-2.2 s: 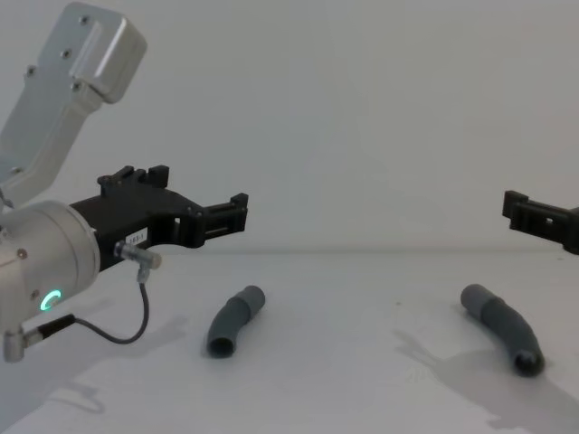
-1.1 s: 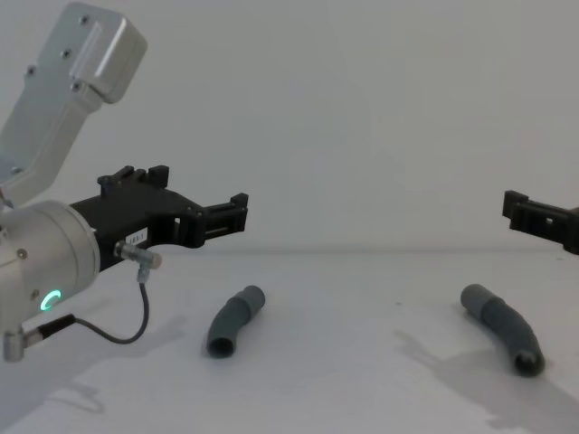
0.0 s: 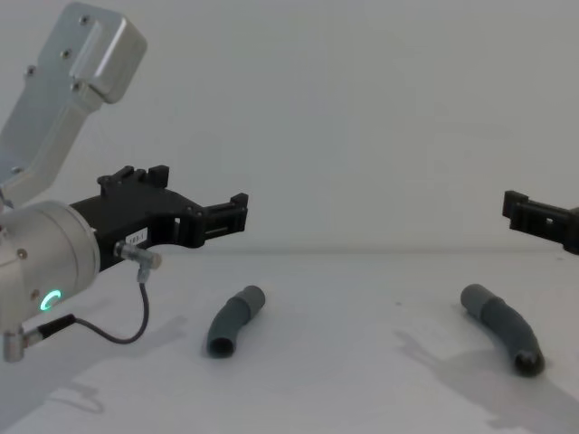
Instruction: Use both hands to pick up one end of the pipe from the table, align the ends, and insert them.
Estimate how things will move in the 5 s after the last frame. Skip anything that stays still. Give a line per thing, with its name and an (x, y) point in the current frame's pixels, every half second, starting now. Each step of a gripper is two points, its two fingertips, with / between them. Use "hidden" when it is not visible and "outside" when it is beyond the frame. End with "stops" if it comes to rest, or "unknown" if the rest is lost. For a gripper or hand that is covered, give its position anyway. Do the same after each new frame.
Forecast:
left gripper: (241, 211)/(160, 179) (241, 211)/(160, 179) (241, 211)/(160, 179) (241, 211)/(160, 179) (241, 211)/(160, 179) (240, 210)/(159, 178) (239, 209)/(159, 178) (239, 209)/(159, 179) (240, 208)/(161, 187) (245, 215)/(172, 194) (250, 240)/(182, 219)

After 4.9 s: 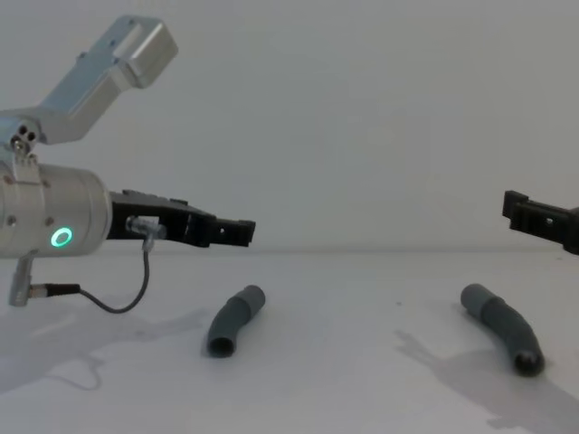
left gripper: (249, 233)/(180, 212) (257, 269)/(192, 248) (261, 293)/(197, 270) (262, 306)/(200, 283) (263, 314)/(202, 292) (263, 322)/(203, 301) (263, 326)/(206, 306) (261, 323)/(210, 305) (259, 320)/(215, 304) (255, 319)/(220, 306) (252, 317)/(223, 307)

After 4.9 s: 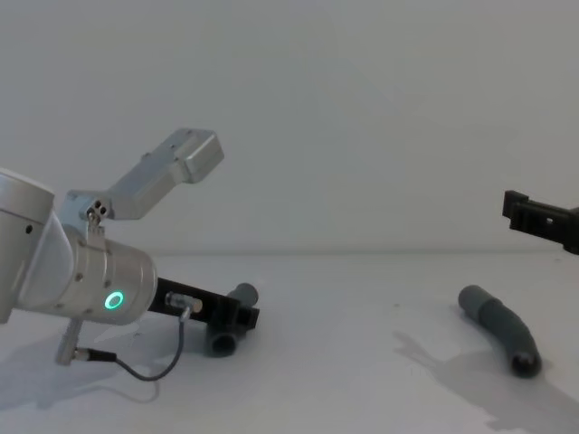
gray hose with white connector: (232, 315) (232, 314) (232, 314) (236, 309) (257, 282) (279, 254) (286, 240) (271, 235) (256, 230) (244, 228) (242, 227)
left gripper: (252, 317)/(223, 307) (249, 316)/(227, 307) (249, 316)/(228, 307) (254, 311)/(233, 301) (280, 283)/(259, 271) (302, 257)/(281, 243) (308, 247)/(290, 228) (290, 247)/(281, 221) (272, 247)/(272, 215) (259, 248)/(265, 212) (254, 248)/(262, 212)
right gripper: (510, 205)/(577, 194) (510, 205)/(577, 194) (510, 205)/(577, 194) (510, 205)/(577, 194) (510, 205)/(577, 194) (510, 205)/(577, 194) (510, 207)/(577, 196) (509, 217)/(577, 206) (507, 227)/(577, 217) (487, 257)/(563, 247) (460, 275)/(527, 261)

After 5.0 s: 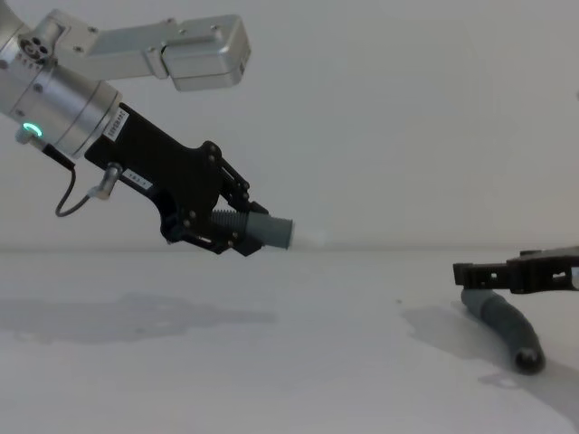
gray corrugated hose: (506, 325) (506, 325) (506, 325) (505, 325) (504, 325) (502, 325) (503, 320) (498, 306) (489, 286) (462, 277) (422, 269)
right gripper: (460, 275)/(527, 261) (466, 295)/(531, 279) (467, 312)/(533, 297) (463, 324)/(526, 306) (468, 323)/(514, 309) (477, 321)/(500, 310) (480, 316)/(501, 304) (472, 305)/(490, 287) (457, 290)/(471, 265) (427, 284)/(435, 254) (389, 280)/(391, 246)

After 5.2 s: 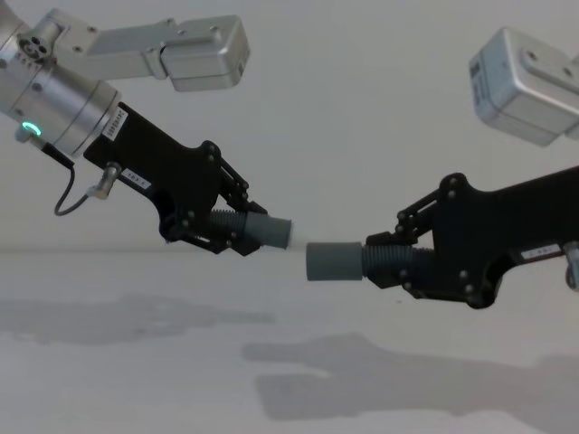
gray corrugated hose: (404, 266) (398, 259) (413, 259) (412, 253) (412, 247) (409, 243) (407, 239) (405, 235) (405, 231) (402, 225) (400, 223)
right gripper: (373, 278)/(372, 242) (370, 273)/(368, 239) (387, 272)/(385, 240) (385, 265)/(384, 234) (384, 259)/(383, 229) (381, 255)/(380, 225) (378, 251)/(378, 221) (376, 247)/(376, 217) (376, 243)/(376, 212) (372, 238)/(372, 206) (370, 236)/(370, 203)

